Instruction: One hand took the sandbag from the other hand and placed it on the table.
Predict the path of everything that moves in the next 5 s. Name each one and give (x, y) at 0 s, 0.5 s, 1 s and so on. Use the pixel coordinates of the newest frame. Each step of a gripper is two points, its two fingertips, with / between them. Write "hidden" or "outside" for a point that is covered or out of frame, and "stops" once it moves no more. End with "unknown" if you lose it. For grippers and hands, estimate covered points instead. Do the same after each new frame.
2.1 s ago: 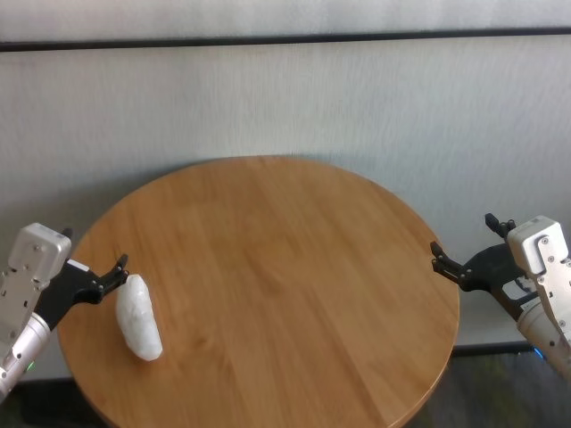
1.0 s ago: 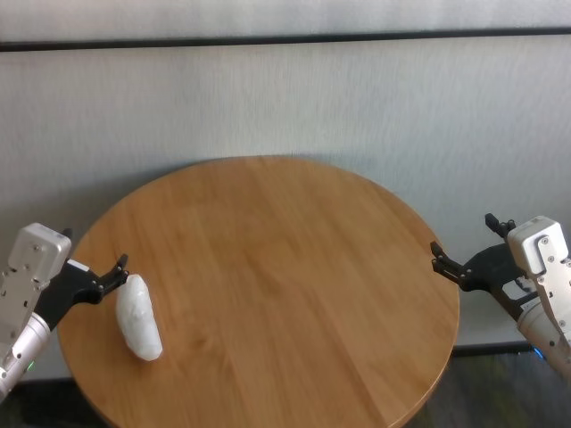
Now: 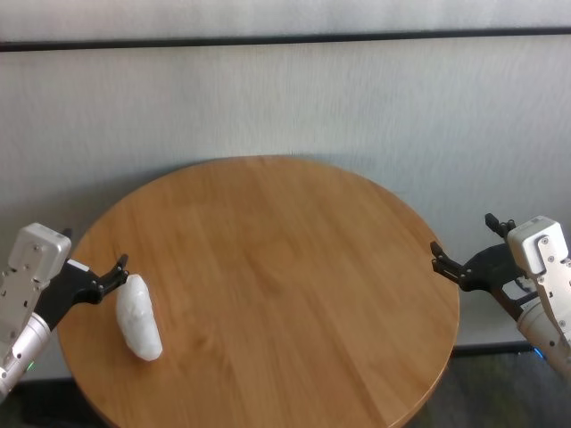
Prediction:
robot's left gripper: (74, 223)/(124, 249) (80, 247)/(130, 270) (93, 283)/(145, 300) (101, 288)/(155, 300) (108, 300)/(162, 310) (109, 309)/(162, 317) (109, 310)/(161, 318) (105, 312)/(157, 319) (104, 312)/(154, 318) (110, 313)/(150, 317) (116, 313)/(144, 317)

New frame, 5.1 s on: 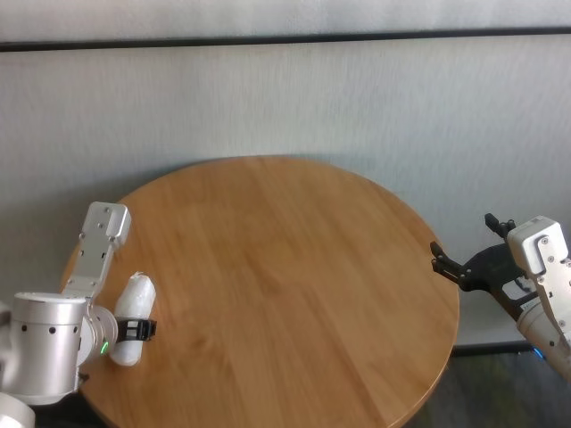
white sandbag: (133, 318) (133, 318) (133, 318) (147, 307) (170, 288) (193, 269) (241, 245) (280, 226) (282, 226) stops
robot's left gripper: (116, 314)/(144, 317) (117, 314)/(143, 317) (117, 314)/(143, 317) (118, 313)/(144, 316) (133, 299)/(158, 303) (186, 259)/(209, 266) (244, 227)/(267, 238) (271, 214)/(293, 226) (277, 214)/(298, 227) stops
robot's right gripper: (432, 247)/(480, 222) (432, 247)/(480, 222) (432, 247)/(480, 222) (432, 247)/(480, 222) (432, 247)/(480, 222) (432, 247)/(480, 222) (432, 247)/(480, 222) (432, 247)/(480, 222) (432, 247)/(480, 222) (415, 230)/(463, 205) (382, 209)/(429, 185)

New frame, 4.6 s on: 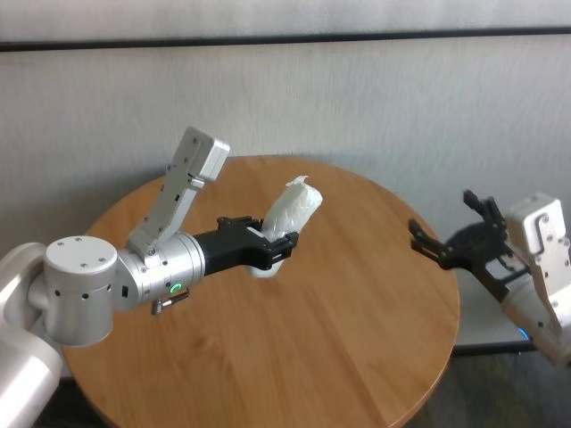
robot's right gripper: (409, 225)/(457, 199) (377, 209)/(423, 187) (359, 208)/(395, 203) (337, 204)/(364, 211) (314, 203)/(339, 213) (295, 198)/(319, 210) (280, 197)/(305, 209) (274, 199)/(300, 211) (276, 200)/(298, 210) (280, 201)/(296, 208) (282, 200)/(296, 206)

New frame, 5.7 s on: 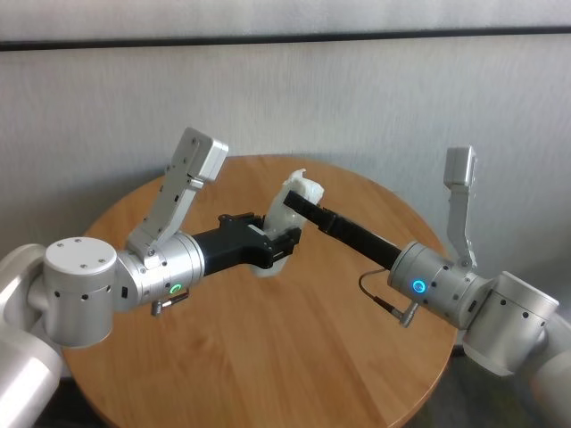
white sandbag: (285, 225) (282, 226) (301, 223) (337, 217) (372, 212) (389, 237) (398, 261) (401, 269) (399, 267) (392, 263) (391, 259)
robot's left gripper: (276, 214)/(298, 228) (271, 212)/(303, 231) (253, 202)/(295, 225) (215, 186)/(260, 204) (172, 183)/(222, 194) (155, 182)/(207, 190) (143, 176)/(197, 184) stops
robot's right gripper: (283, 196)/(297, 203) (281, 197)/(294, 204) (295, 196)/(309, 202) (338, 183)/(354, 187) (371, 187)/(389, 189) (382, 216)/(401, 215) (387, 241)/(407, 239) (389, 249)/(409, 246) (388, 248)/(412, 245) (383, 249)/(415, 244) (381, 250)/(418, 244)

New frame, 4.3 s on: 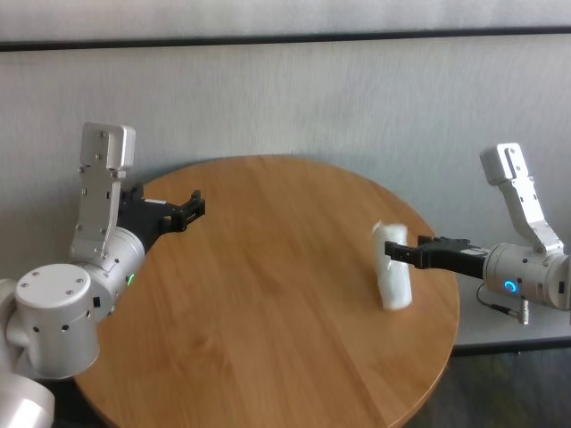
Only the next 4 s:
white sandbag: (392, 266) (393, 258) (388, 261) (370, 284) (357, 297) stops
robot's left gripper: (140, 178)/(194, 185) (140, 177)/(194, 185) (141, 177)/(194, 185) (135, 180)/(189, 186) (124, 188)/(178, 193) (131, 188)/(185, 194) (139, 186)/(193, 194) stops
robot's right gripper: (385, 249)/(413, 244) (381, 250)/(418, 244) (377, 246)/(415, 239) (344, 222)/(383, 209) (287, 213)/(326, 194) (257, 223)/(296, 202) (251, 228)/(291, 207) stops

